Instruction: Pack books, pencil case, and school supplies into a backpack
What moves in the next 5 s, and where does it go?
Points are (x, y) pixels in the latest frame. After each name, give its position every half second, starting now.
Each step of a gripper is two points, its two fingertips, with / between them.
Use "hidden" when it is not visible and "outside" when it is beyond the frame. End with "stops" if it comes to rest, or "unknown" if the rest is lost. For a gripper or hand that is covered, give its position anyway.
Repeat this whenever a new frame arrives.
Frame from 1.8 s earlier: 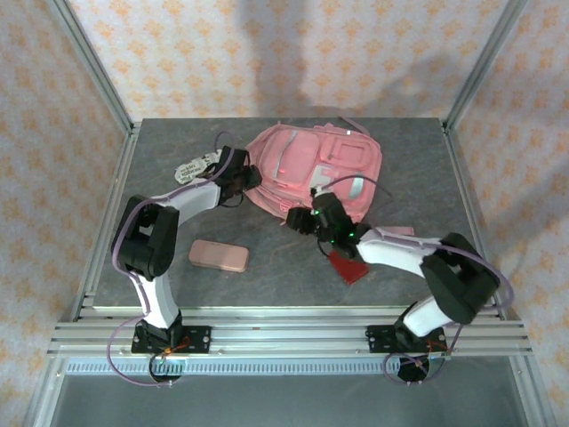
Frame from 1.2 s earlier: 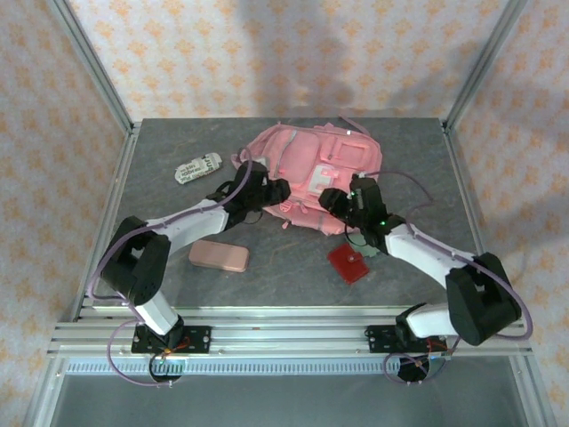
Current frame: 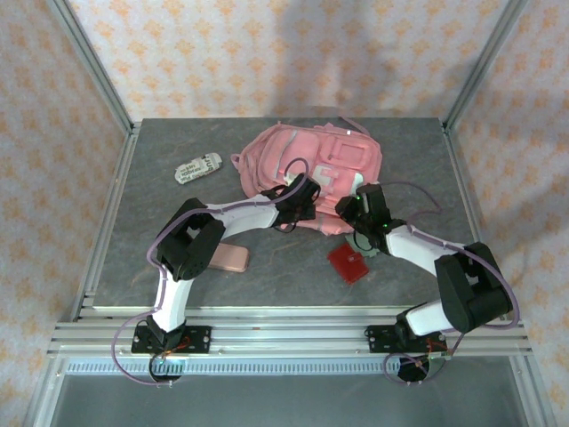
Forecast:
robot's left gripper: (309, 209)/(314, 209) (311, 209)/(311, 209) (305, 206)/(312, 206) (305, 211)/(316, 210) (311, 210)/(311, 210) (308, 209)/(308, 209) (296, 206)/(296, 206) (297, 207)/(297, 207) (316, 216)/(316, 216) (305, 211)/(305, 211) (284, 207)/(291, 210)
robot's right gripper: (336, 208)/(344, 211) (337, 209)/(344, 213) (336, 210)/(344, 213) (336, 210)/(344, 213) (336, 210)/(344, 213) (336, 210)/(343, 214) (333, 209)/(341, 213) (322, 207)/(332, 214) (317, 205)/(325, 214) (322, 208)/(322, 208) (328, 206)/(328, 206)

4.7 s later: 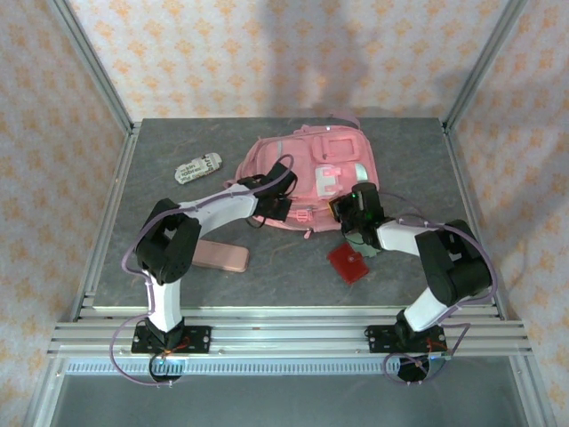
robot's left gripper: (284, 210)/(284, 210) (299, 215)/(311, 219) (306, 218)/(319, 221) (309, 214)/(317, 216) (311, 212)/(311, 212) (294, 197)/(295, 197) (308, 210)/(322, 213) (304, 206)/(312, 208) (295, 199)/(308, 201) (302, 197)/(305, 197) (301, 195)/(306, 196)
robot's right gripper: (328, 206)/(328, 206) (328, 205)/(328, 205) (327, 204)/(327, 204) (326, 203)/(326, 203) (325, 202)/(325, 202) (323, 204)/(323, 204) (319, 199)/(319, 199) (316, 196)/(316, 196) (313, 194)/(313, 194) stops

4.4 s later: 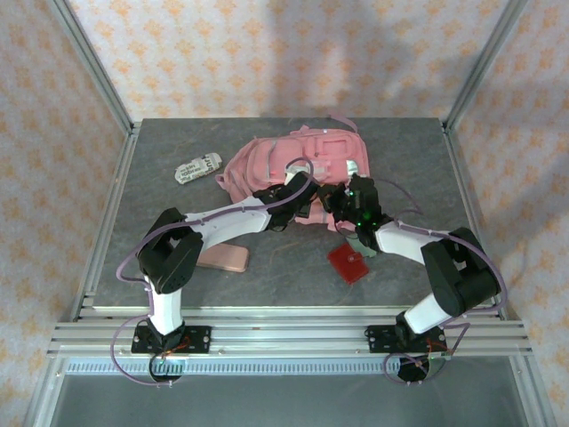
pink backpack: (300, 176) (300, 176) (300, 176) (300, 175) (300, 176) (303, 177) (308, 174) (312, 173) (315, 172) (316, 169) (318, 167)
robot's left gripper: (300, 197)/(306, 198) (301, 196)/(306, 197) (300, 195)/(308, 197) (305, 193)/(305, 193) (298, 196)/(298, 196) (278, 196)/(278, 196) (281, 201)/(281, 201) (309, 207)/(309, 207) (301, 211)/(301, 211) (280, 200)/(280, 200) (307, 217)/(307, 217)
robot's right gripper: (313, 193)/(313, 193) (313, 191)/(313, 191) (313, 191)/(313, 191) (313, 190)/(313, 190) (315, 191)/(315, 191) (316, 194)/(316, 194) (327, 187)/(328, 188) (313, 192)/(322, 201) (315, 200)/(315, 200) (322, 194)/(322, 194) (334, 179)/(335, 181)

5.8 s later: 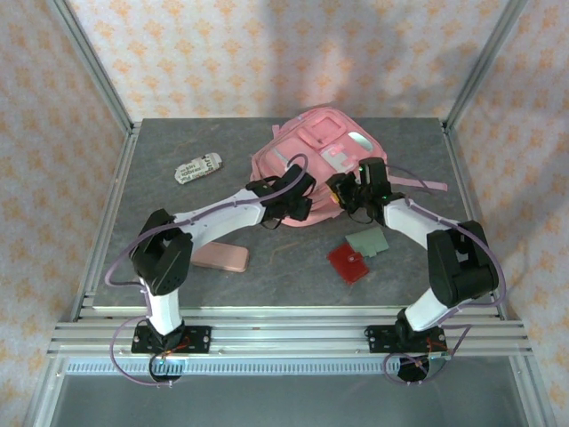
pink backpack: (318, 166) (318, 166) (318, 166) (318, 167) (317, 168) (316, 169) (315, 172) (304, 181) stops
robot's left gripper: (293, 202)/(310, 208) (298, 203)/(316, 210) (300, 204)/(304, 205) (302, 204)/(302, 204) (304, 202)/(304, 202) (293, 202)/(293, 202) (278, 193)/(278, 193) (309, 213)/(309, 213) (310, 214)/(310, 214) (276, 213)/(276, 213) (278, 205)/(278, 205)
robot's right gripper: (323, 186)/(329, 193) (322, 187)/(327, 193) (322, 189)/(327, 195) (316, 193)/(323, 200) (312, 196)/(319, 203) (314, 199)/(314, 199) (320, 196)/(320, 196) (334, 177)/(339, 184) (323, 195)/(326, 198) (328, 194)/(328, 194) (340, 179)/(341, 179)

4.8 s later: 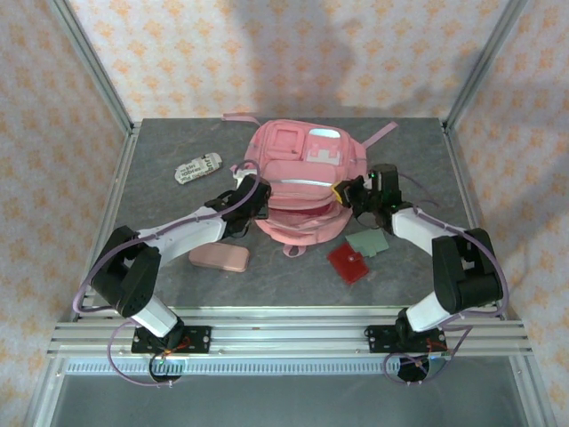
green wallet: (367, 241) (367, 242) (366, 242) (366, 242) (377, 245) (381, 246) stops
robot's left gripper: (262, 201)/(262, 201) (308, 217)/(308, 217) (308, 219)/(308, 219) (270, 200)/(270, 200) (292, 207)/(292, 207) (301, 218)/(301, 218) (276, 197)/(276, 197) (257, 180)/(264, 179) (229, 190)/(244, 187) (206, 221)/(233, 211) (195, 262)/(219, 244)
robot's right gripper: (332, 191)/(332, 191) (348, 167)/(351, 175) (328, 197)/(328, 198) (331, 195)/(331, 196) (345, 176)/(345, 177) (325, 201)/(325, 202) (323, 198)/(323, 199) (322, 186)/(322, 187) (327, 187)/(335, 192) (324, 199)/(350, 203) (296, 223)/(320, 220)

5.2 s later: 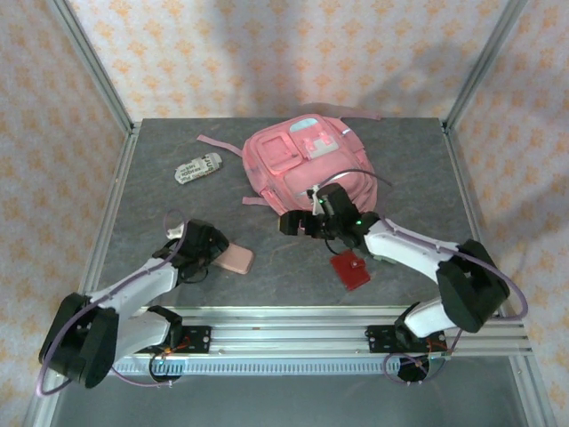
pale pink pencil case: (225, 254) (234, 250) (232, 250) (247, 235) (297, 199) (361, 190) (371, 194) (369, 198) (347, 196) (317, 187) (318, 184)
robot's left gripper: (204, 256)/(226, 240) (218, 237)/(238, 221) (180, 238)/(200, 218) (188, 233)/(206, 218) (244, 206)/(265, 202) (308, 188)/(331, 202) (315, 192)/(328, 204) (321, 188)/(321, 188) (307, 152)/(307, 152) (306, 147)/(306, 147) (306, 153)/(306, 153)
robot's right gripper: (280, 231)/(303, 225) (249, 251)/(273, 237) (216, 268)/(239, 248) (241, 268)/(254, 257) (290, 204)/(307, 200) (351, 198)/(368, 201) (356, 202)/(373, 206) (358, 203)/(375, 207) (328, 211)/(344, 212) (299, 193)/(316, 190) (313, 191)/(334, 189)

